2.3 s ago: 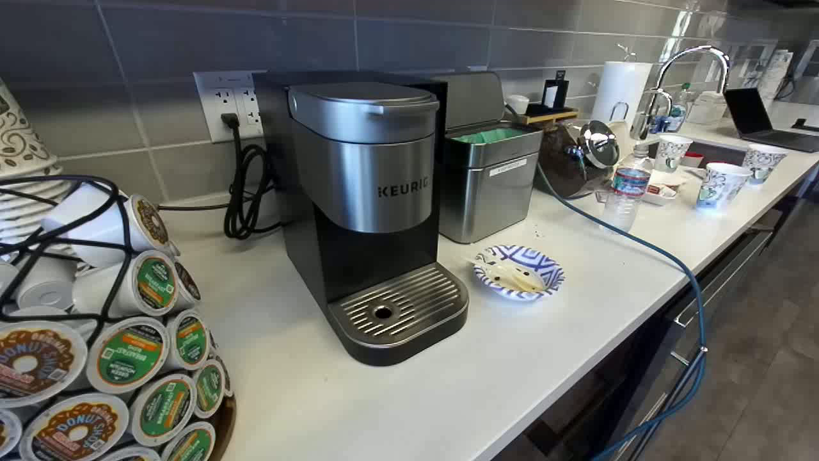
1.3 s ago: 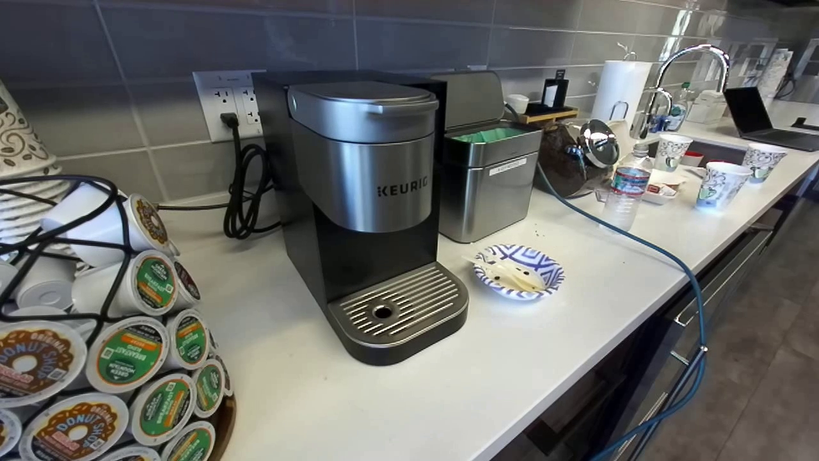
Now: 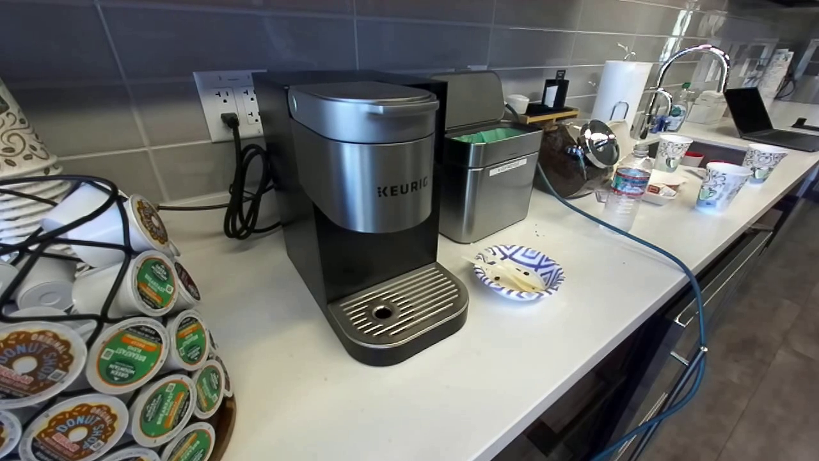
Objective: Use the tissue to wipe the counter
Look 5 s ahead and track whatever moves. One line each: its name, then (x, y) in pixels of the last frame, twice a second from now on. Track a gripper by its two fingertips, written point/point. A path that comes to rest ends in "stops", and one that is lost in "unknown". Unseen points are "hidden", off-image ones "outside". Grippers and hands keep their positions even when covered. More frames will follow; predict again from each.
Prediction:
white tissue: (663, 178) (663, 178) (663, 178) (663, 178) (663, 178) (663, 178) (663, 178) (663, 178) (663, 178) (650, 167) (638, 155)
gripper: outside outside outside/(772, 67) (800, 73)/(753, 57) (704, 124)/(671, 106) (675, 143)/(644, 128) (661, 151)/(632, 136) (646, 169)/(619, 155) (639, 171)/(620, 163) (631, 171)/(629, 170) (637, 147)/(637, 147)

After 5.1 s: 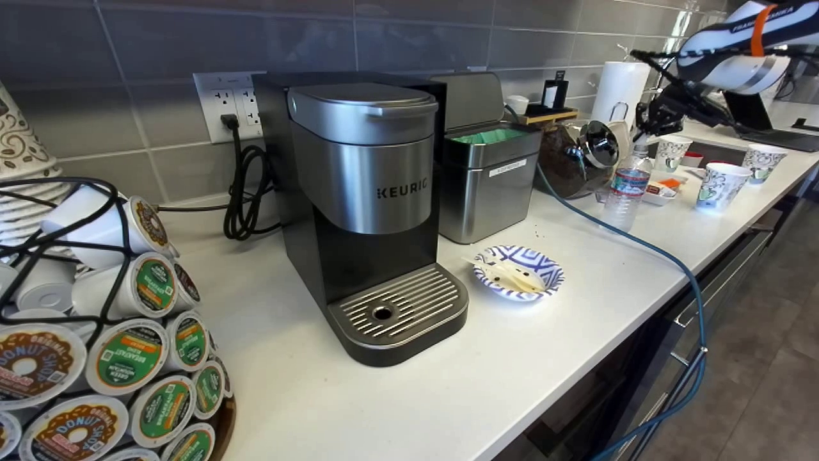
white tissue: (636, 154) (640, 139) (645, 125) (645, 107) (638, 82) (631, 65) (626, 83) (614, 150) (603, 218) (603, 222) (596, 226)
gripper: (637, 142)/(637, 141) (637, 116)/(637, 115) (653, 104)/(652, 104) (650, 100)/(649, 99) (656, 77)/(655, 77) (647, 52)/(647, 52) (637, 77)/(637, 77) (619, 167)/(619, 167) (615, 204)/(615, 204) (614, 215)/(614, 215) (604, 215)/(603, 215)

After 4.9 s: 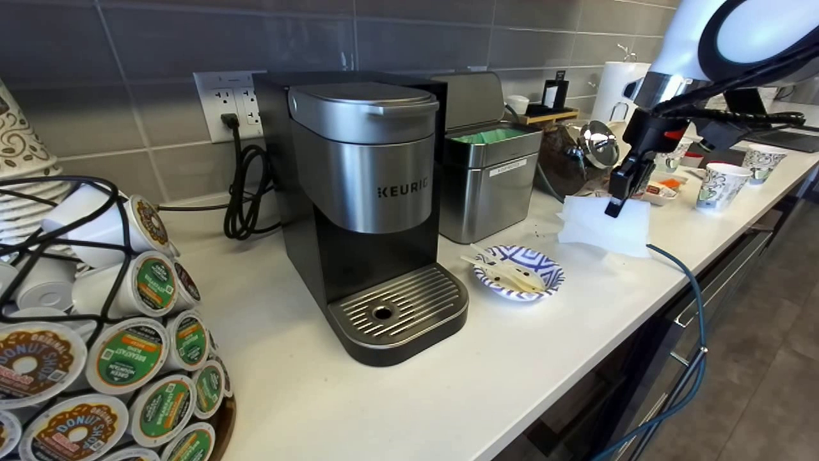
white tissue: (604, 225) (563, 231) (552, 248) (546, 261) (553, 256) (564, 242) (580, 236) (560, 235) (531, 240) (545, 242) (569, 243)
gripper: (612, 215)/(612, 215) (566, 224)/(566, 225) (549, 251)/(549, 251) (539, 264)/(539, 264) (548, 262)/(548, 262) (562, 250)/(561, 250) (578, 241)/(577, 241) (552, 236)/(551, 237) (516, 248)/(515, 248) (527, 248)/(527, 248) (559, 243)/(558, 243)

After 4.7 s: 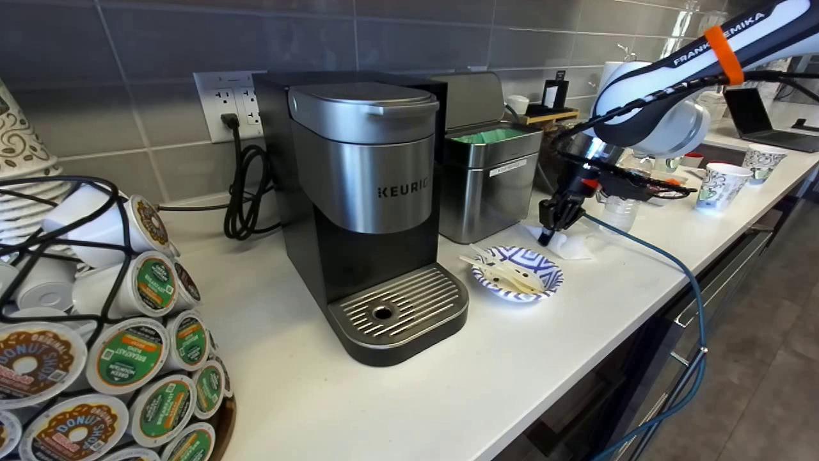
white tissue: (558, 242) (576, 244) (563, 261) (573, 265) (613, 266) (633, 262) (618, 250) (590, 236) (563, 235) (537, 237) (538, 242)
gripper: (545, 244)/(544, 244) (562, 245)/(562, 245) (543, 265)/(542, 265) (552, 269)/(552, 269) (596, 267)/(596, 267) (620, 263)/(619, 263) (598, 250)/(598, 250) (565, 233)/(565, 233) (536, 226)/(536, 226) (519, 244)/(519, 245) (528, 250)/(528, 250)

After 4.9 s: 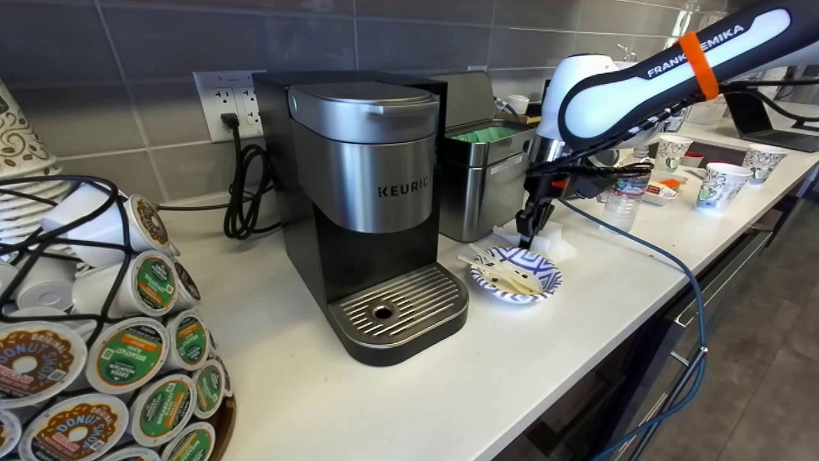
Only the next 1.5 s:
white tissue: (532, 241) (577, 252) (588, 257) (589, 256)
gripper: (525, 250)/(525, 250) (565, 256)/(565, 256) (579, 257)/(571, 260) (593, 222)/(571, 233)

